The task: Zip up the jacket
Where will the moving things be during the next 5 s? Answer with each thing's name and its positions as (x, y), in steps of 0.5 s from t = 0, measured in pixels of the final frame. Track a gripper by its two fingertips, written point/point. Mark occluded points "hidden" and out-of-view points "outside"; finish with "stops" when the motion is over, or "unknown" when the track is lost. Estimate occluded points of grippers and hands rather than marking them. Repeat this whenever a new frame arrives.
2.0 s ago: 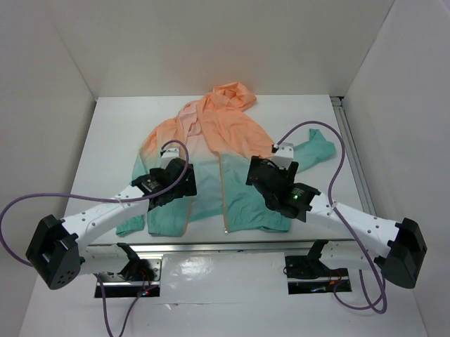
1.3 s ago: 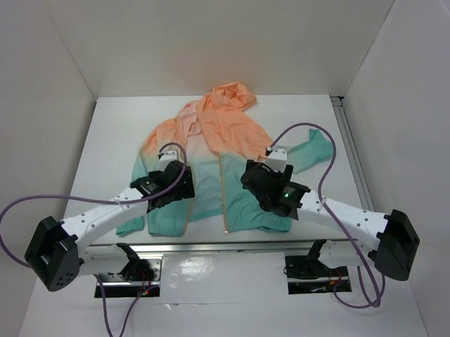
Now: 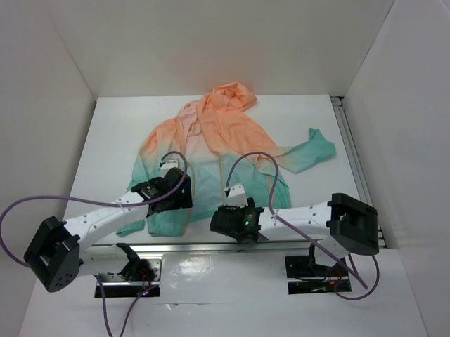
robot's right gripper: (231, 221)/(249, 216) (226, 226)/(243, 220) (227, 224)/(242, 219) (227, 225)/(240, 222) (229, 222)/(241, 221) (234, 224)/(247, 223) (234, 226)/(247, 224) (233, 228)/(246, 226) (232, 228)/(234, 227) (229, 227)/(229, 227) (226, 215)/(226, 215)

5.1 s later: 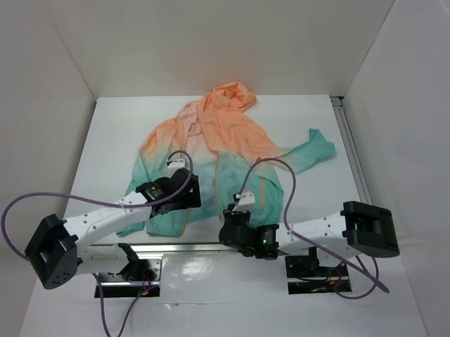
robot's left gripper: (175, 201)/(197, 200) (182, 202)/(203, 201) (188, 203)/(207, 204) (186, 205)/(205, 206) (179, 210)/(199, 209) (175, 221)/(193, 220) (177, 223)/(187, 223) (170, 228)/(183, 228) (169, 231)/(182, 230) (181, 229)/(181, 229) (213, 228)/(213, 228)
robot's right gripper: (225, 210)/(225, 210) (230, 200)/(230, 200) (230, 186)/(230, 186) (243, 180)/(243, 180) (246, 180)/(246, 180) stops

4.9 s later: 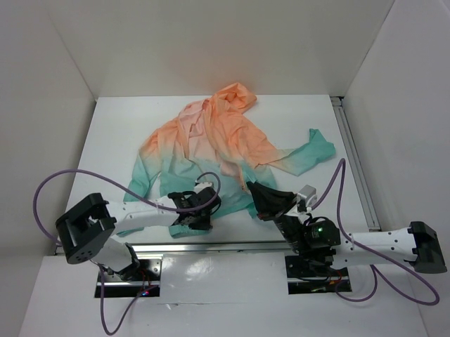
robot's left gripper: (207, 227)/(207, 227) (203, 230)/(221, 233) (193, 228)/(211, 230) (192, 235)/(208, 236) (195, 233)/(212, 233) (195, 233)/(211, 232) (203, 230)/(203, 230) (203, 231)/(214, 231) (204, 233)/(221, 232) (204, 234)/(220, 233) (218, 232)/(218, 232)

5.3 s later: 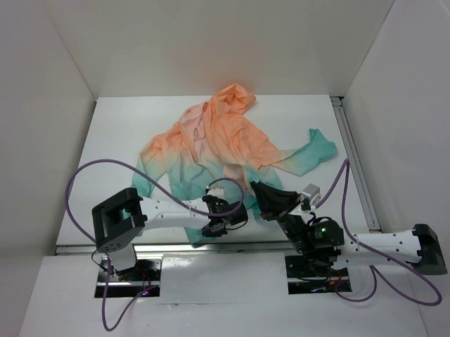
robot's left gripper: (212, 232)/(212, 232) (210, 205)/(210, 205) (210, 188)/(210, 188) (208, 194)/(208, 194) (211, 197)/(211, 197) (211, 195)/(211, 195) (210, 193)/(210, 193) (214, 192)/(214, 192) stops
robot's right gripper: (251, 181)/(251, 181) (246, 183)/(246, 183) (235, 188)/(235, 188) (232, 189)/(232, 189) (228, 188)/(228, 188) (227, 186)/(227, 186) (228, 186)/(228, 186) (233, 185)/(233, 185) stops

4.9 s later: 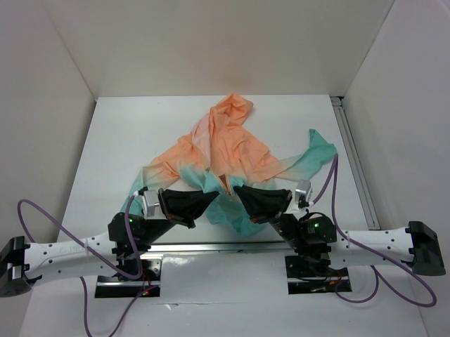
robot's left gripper: (217, 191)/(217, 191) (218, 192)/(218, 192) (220, 191)/(220, 191) (221, 192)/(221, 192) (220, 192)/(220, 192) (224, 192)/(224, 192) (223, 191)/(223, 191) (222, 191)/(222, 191) (226, 191)/(226, 191) stops

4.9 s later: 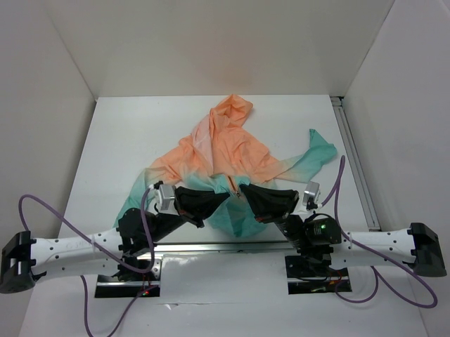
robot's left gripper: (228, 193)/(228, 193) (229, 192)/(229, 192) (227, 193)/(227, 193) (229, 192)/(229, 192) (231, 194)/(231, 194) (233, 195)/(233, 195) (227, 193)/(227, 193) (222, 182)/(234, 201) (215, 178)/(230, 199) (203, 185)/(218, 200) (212, 187)/(224, 198)
robot's right gripper: (242, 183)/(242, 183) (237, 185)/(237, 185) (238, 184)/(238, 184) (237, 184)/(237, 184) (235, 184)/(235, 184) (236, 183)/(236, 183) (236, 183)/(236, 183) (234, 182)/(234, 182) (233, 179)/(233, 179) (233, 175)/(233, 175) (227, 175)/(227, 175)

